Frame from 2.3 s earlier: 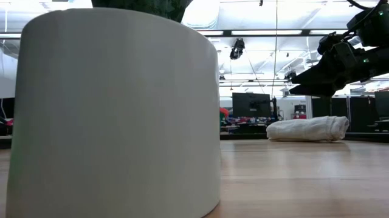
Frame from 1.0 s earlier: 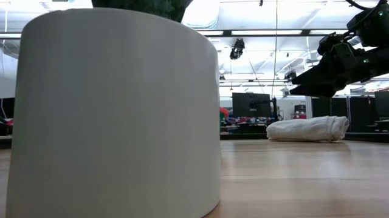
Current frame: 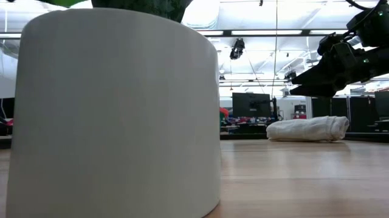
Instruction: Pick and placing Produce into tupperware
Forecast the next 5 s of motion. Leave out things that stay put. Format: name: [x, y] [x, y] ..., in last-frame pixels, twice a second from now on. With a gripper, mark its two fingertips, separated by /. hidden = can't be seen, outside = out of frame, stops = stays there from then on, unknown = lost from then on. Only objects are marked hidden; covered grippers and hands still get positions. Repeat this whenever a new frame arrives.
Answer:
green leafy vegetable: [64, 1] [76, 2] [85, 2] [94, 2] [106, 2] [125, 2] [127, 2] [130, 2] [131, 2] [132, 2] [151, 14]
robot's left gripper: outside [90, 13]/[95, 6] [110, 19]/[114, 11] [142, 45]/[146, 40] [167, 71]/[171, 67] [179, 89]/[182, 85] [176, 97]/[179, 93] [176, 106]/[179, 102] [176, 107]/[179, 102] [174, 107]/[179, 101] [187, 88]/[190, 77]

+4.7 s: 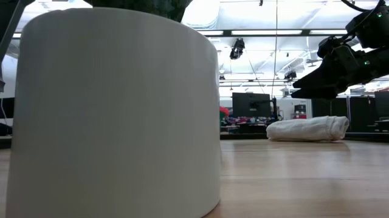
green leafy vegetable: [132, 2] [164, 21] hidden hidden hidden hidden hidden hidden hidden hidden hidden
robot's left gripper: [174, 107]/[180, 99] [207, 37]/[204, 25] outside outside outside [77, 6]/[77, 6] [86, 34]/[86, 34] [92, 54]/[92, 54] [94, 58]/[94, 58] stops
robot's right gripper: [293, 88]/[291, 96] [291, 80]/[288, 89] [288, 62]/[284, 74] [286, 48]/[283, 61] [285, 46]/[284, 59] [285, 46]/[283, 58] [285, 48]/[284, 59] [287, 46]/[283, 59] [295, 51]/[293, 54] [301, 58]/[301, 58] [305, 48]/[305, 48]

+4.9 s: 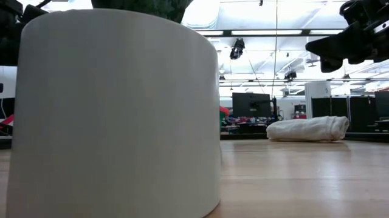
robot's left gripper: [94, 57]/[94, 57] [94, 57]/[94, 57] [90, 54]/[90, 54] [87, 54]/[87, 54] [86, 54]/[86, 54] [86, 49]/[86, 49] stops
robot's right gripper: [306, 48]/[306, 48] [307, 49]/[307, 49] [307, 53]/[307, 53] [304, 57]/[304, 57] [307, 55]/[307, 55] stops

